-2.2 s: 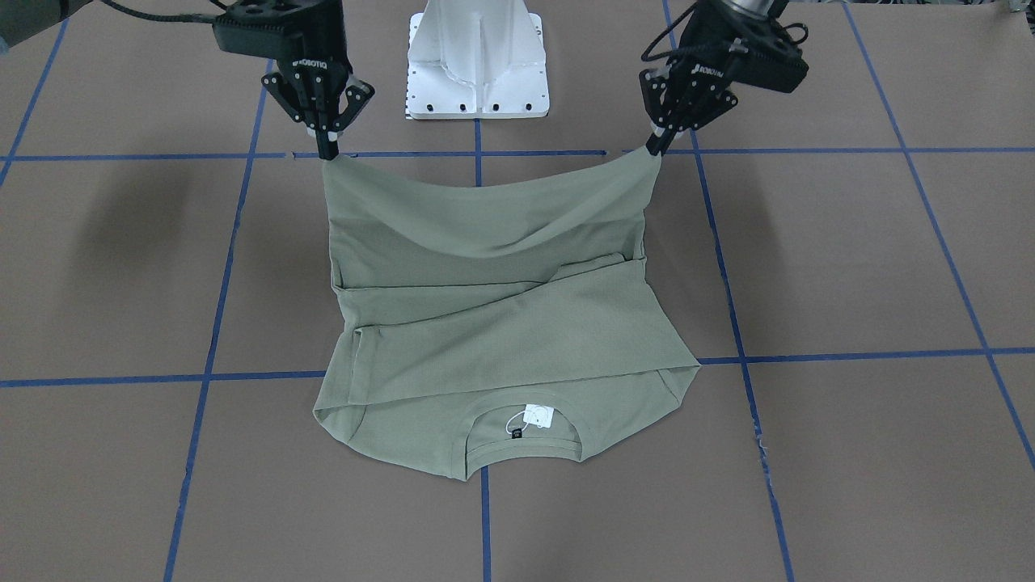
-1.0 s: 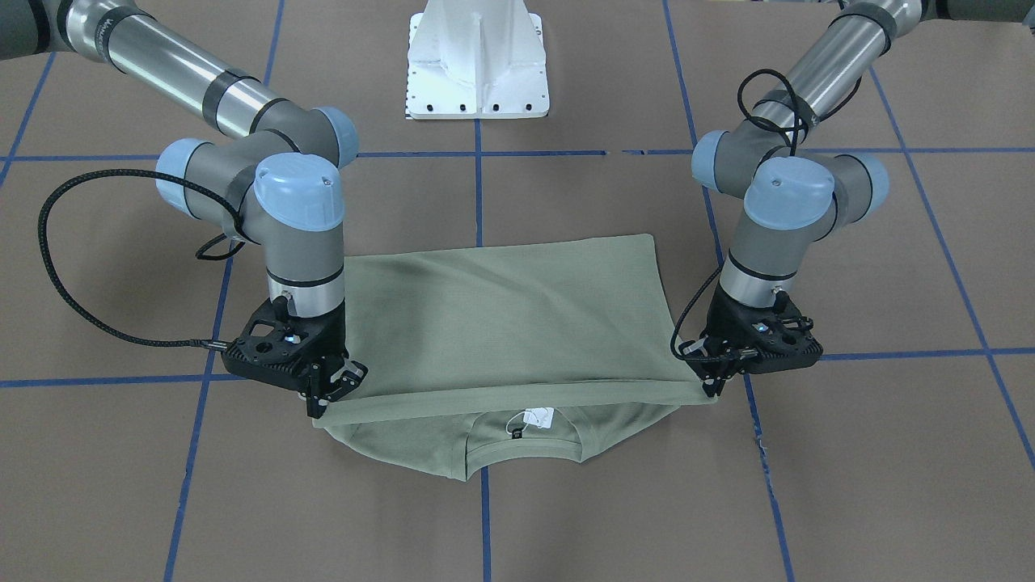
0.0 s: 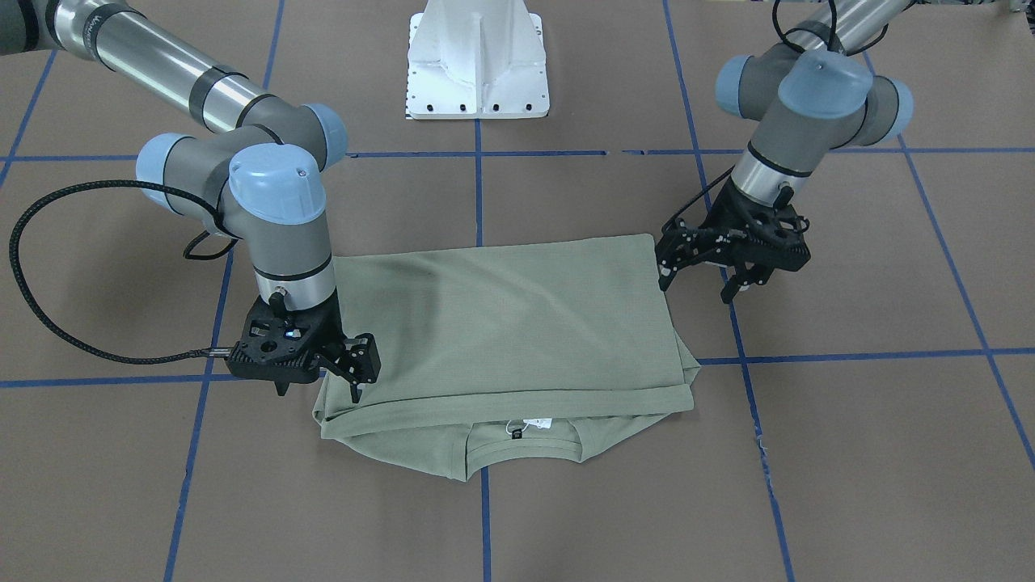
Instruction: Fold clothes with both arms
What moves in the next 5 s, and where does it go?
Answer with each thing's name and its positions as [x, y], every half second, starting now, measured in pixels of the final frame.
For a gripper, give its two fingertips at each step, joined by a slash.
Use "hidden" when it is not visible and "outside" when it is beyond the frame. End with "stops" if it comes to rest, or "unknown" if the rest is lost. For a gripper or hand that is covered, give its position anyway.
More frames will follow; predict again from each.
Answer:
green t-shirt: [505, 349] [505, 349] [505, 349] [505, 349] [506, 350] [520, 358] [571, 389] [614, 413] [635, 421] [657, 428] [661, 430]
robot's left gripper: [720, 305]/[663, 294] [685, 249]/[641, 241] [662, 245]/[634, 242] [651, 246]/[638, 244] [645, 242]/[644, 242] [702, 278]/[701, 278] [798, 405]/[797, 405] [840, 507]/[839, 507] [899, 517]/[872, 511] [891, 479]/[821, 458] [892, 471]/[818, 450]
robot's right gripper: [354, 400]/[291, 394] [356, 394]/[289, 388] [357, 393]/[290, 388] [357, 393]/[290, 388] [354, 394]/[287, 388] [354, 393]/[287, 387] [356, 392]/[289, 387] [359, 391]/[292, 385] [395, 381]/[330, 376] [513, 393]/[449, 391] [522, 389]/[479, 388]

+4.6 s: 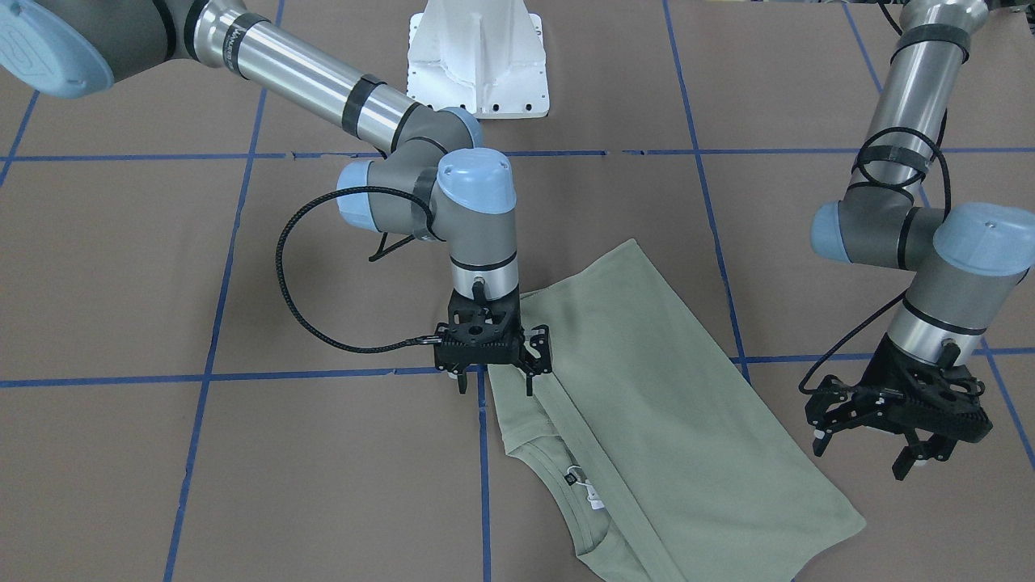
green t-shirt: [661, 430] [661, 430] [661, 430] [644, 421] [609, 403] [571, 378] [523, 328] [502, 307] stops
robot's left gripper: [893, 476]/[819, 453] [891, 471]/[817, 449] [889, 467]/[817, 446] [890, 465]/[818, 445] [889, 465]/[817, 444] [887, 464]/[816, 445] [884, 464]/[812, 444] [882, 463]/[810, 443] [881, 463]/[810, 443] [879, 463]/[808, 442] [871, 460]/[801, 439]
robot's right gripper: [526, 393]/[464, 391] [515, 390]/[478, 388] [509, 382]/[480, 381] [504, 377]/[495, 376] [488, 348]/[486, 348] [427, 247]/[425, 247] [402, 187]/[401, 187] [409, 174]/[404, 174] [438, 185]/[396, 187] [452, 177]/[400, 186] [440, 171]/[404, 181]

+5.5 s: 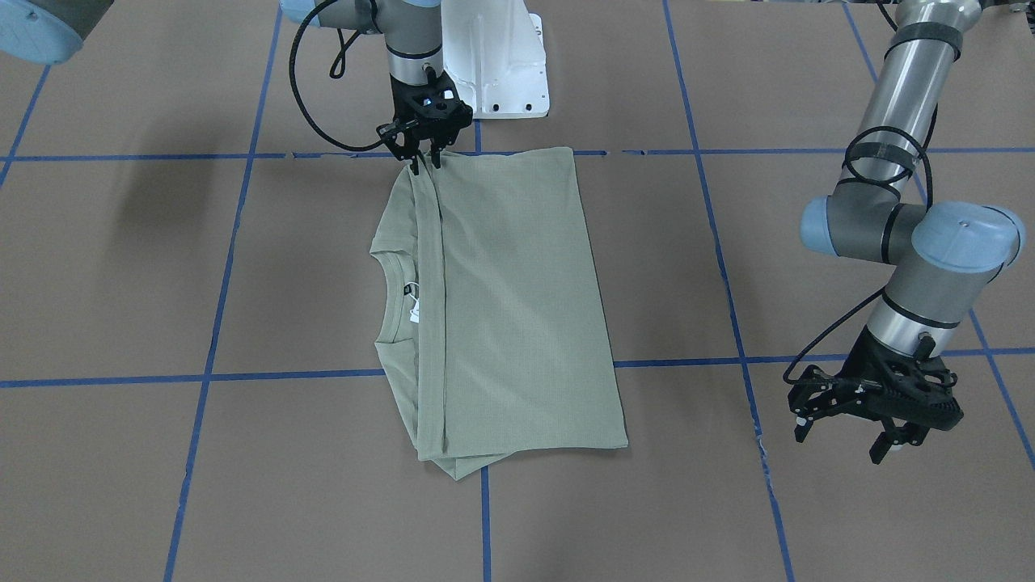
robot's left gripper: [870, 459]/[800, 439] [870, 459]/[800, 439] [869, 458]/[799, 438] [863, 456]/[794, 437] [860, 455]/[791, 436] [857, 455]/[789, 435] [851, 453]/[783, 433] [845, 451]/[778, 431] [841, 448]/[775, 428] stops
robot's right gripper: [436, 166]/[416, 173] [434, 165]/[415, 172] [423, 170]/[423, 170] [398, 170]/[397, 170] [393, 162]/[391, 162] [424, 159]/[384, 159] [452, 208]/[395, 212] [455, 259]/[399, 266] [431, 269]/[377, 276] [380, 294]/[324, 301] [328, 321]/[267, 329]

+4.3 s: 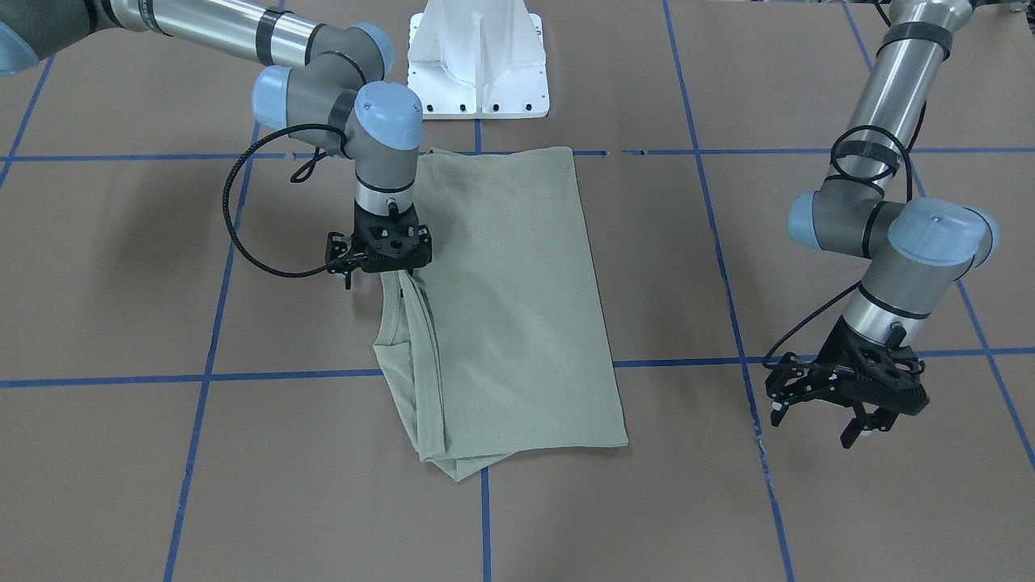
green t-shirt: [498, 304] [490, 308] [482, 312] [474, 317] stops
robot's left gripper: [840, 444]/[775, 423] [840, 443]/[775, 422] [838, 442]/[774, 421] [838, 442]/[773, 421] [838, 442]/[774, 421] [838, 442]/[774, 421] [837, 442]/[773, 421] [809, 424]/[748, 403] [740, 327]/[685, 311] [629, 218]/[581, 211] [565, 177]/[536, 177]
robot's right gripper: [404, 281]/[349, 287] [336, 316]/[276, 325] [347, 328]/[284, 336] [425, 352]/[363, 362] [418, 363]/[359, 375] [404, 372]/[345, 385] [338, 404]/[274, 418] [338, 404]/[271, 421] [392, 327]/[327, 341] [406, 249]/[351, 262] [400, 236]/[348, 246]

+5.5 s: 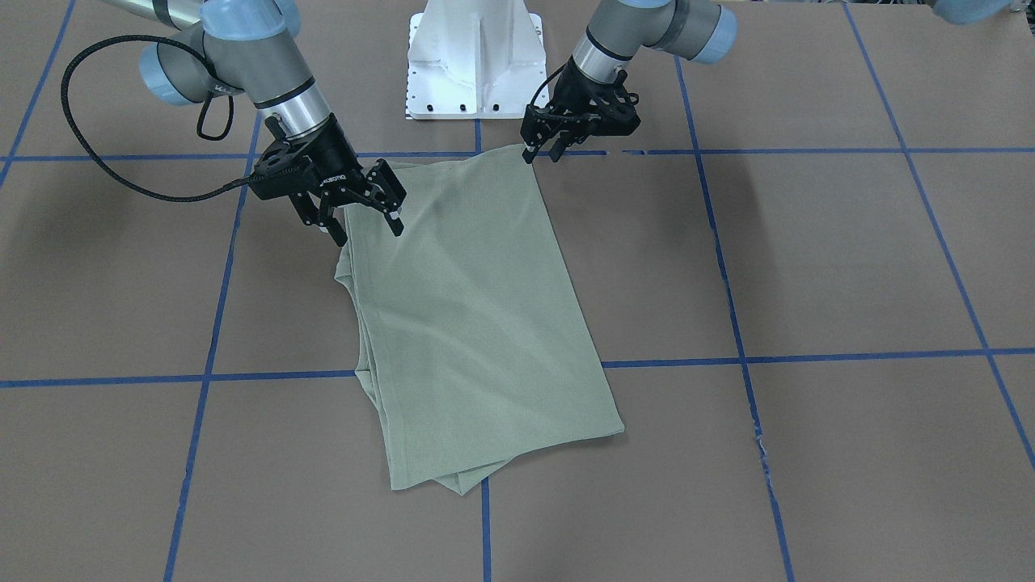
robot's left gripper: [549, 160]/[525, 161] [540, 148]/[516, 148] [537, 150]/[513, 151] [537, 153]/[513, 154] [532, 152]/[508, 152] [532, 153]/[508, 154] [530, 153]/[505, 154] [530, 154]/[506, 154] [527, 154]/[505, 155] [514, 156]/[513, 156] [515, 160]/[514, 160]
robot's right gripper: [399, 235]/[347, 245] [400, 234]/[348, 244] [400, 234]/[349, 244] [400, 234]/[349, 244] [400, 234]/[348, 244] [400, 234]/[348, 244] [400, 234]/[348, 244] [400, 234]/[348, 244] [399, 235]/[347, 245] [399, 236]/[347, 244] [405, 209]/[359, 204]

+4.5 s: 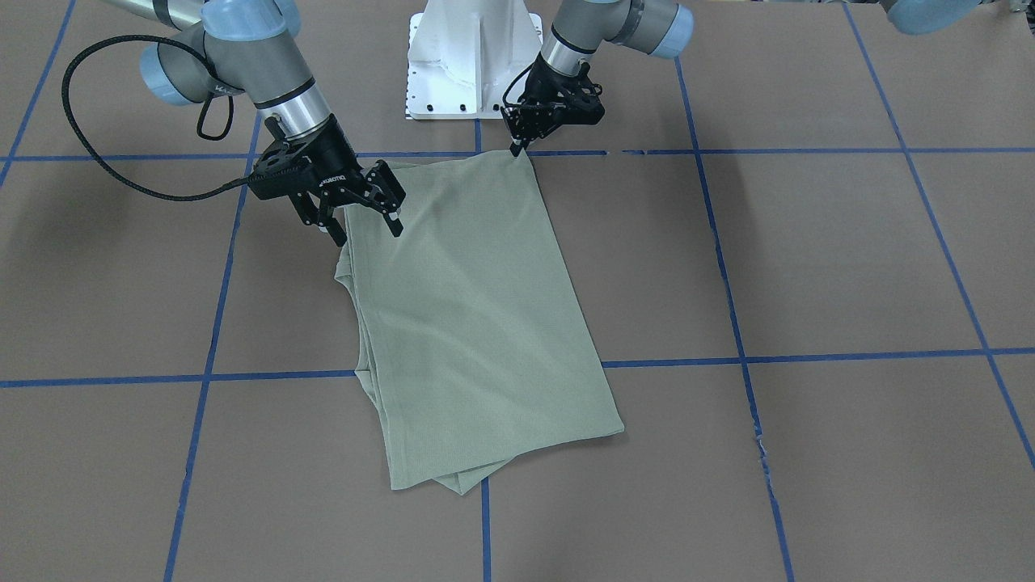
robot's left gripper: [514, 156]/[513, 156] [515, 159]/[514, 159] [515, 160]/[513, 160] [515, 159]/[513, 159] [515, 159]/[513, 159] [515, 160]/[514, 160] [515, 159]/[513, 159] [515, 158]/[513, 158] [514, 158]/[513, 158] [512, 154]/[510, 154] [526, 131]/[524, 131]
robot's right gripper: [399, 236]/[347, 245] [405, 212]/[358, 207] [418, 179]/[375, 170] [421, 177]/[382, 168] [418, 185]/[379, 176] [423, 188]/[384, 179] [423, 188]/[392, 180] [422, 187]/[398, 182] [418, 185]/[415, 184] [413, 178]/[409, 177] [418, 151]/[414, 150]

